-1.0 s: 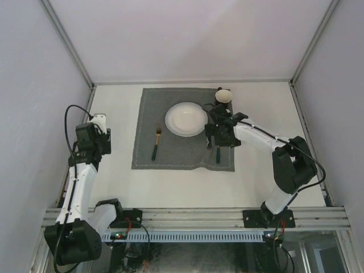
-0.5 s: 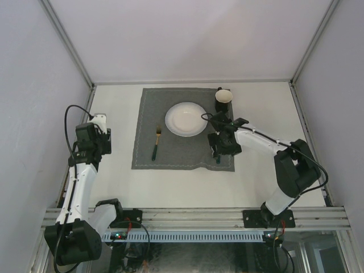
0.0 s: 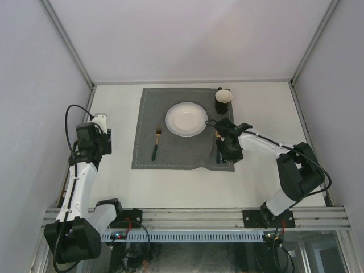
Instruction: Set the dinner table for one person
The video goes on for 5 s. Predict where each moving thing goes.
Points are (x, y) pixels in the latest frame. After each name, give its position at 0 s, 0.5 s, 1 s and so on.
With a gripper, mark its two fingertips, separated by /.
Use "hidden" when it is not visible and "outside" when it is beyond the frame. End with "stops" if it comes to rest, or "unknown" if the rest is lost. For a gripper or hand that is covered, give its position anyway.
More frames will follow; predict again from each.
robot's right gripper: (225, 164)/(234, 162) (229, 166)/(237, 164) (229, 167)/(236, 166) (231, 167)/(233, 167) (234, 166)/(234, 166) (235, 166)/(235, 166) (236, 168)/(237, 168) (231, 168)/(246, 167) (232, 142)/(245, 141) (229, 128)/(236, 126) (220, 126)/(226, 123)

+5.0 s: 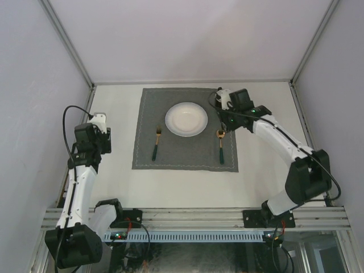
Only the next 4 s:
robot's left gripper: (98, 143)/(108, 143) (93, 139)/(104, 138) (78, 146)/(96, 142) (81, 156)/(103, 151) (90, 161)/(111, 157) (94, 158)/(114, 153) (100, 156)/(119, 153) stops
robot's right gripper: (224, 127)/(230, 124) (260, 117)/(270, 115) (266, 136)/(289, 136) (270, 141)/(294, 143) (255, 155)/(275, 155) (245, 160)/(263, 155) (245, 160)/(263, 156) (250, 158)/(269, 157) (247, 156)/(267, 153)

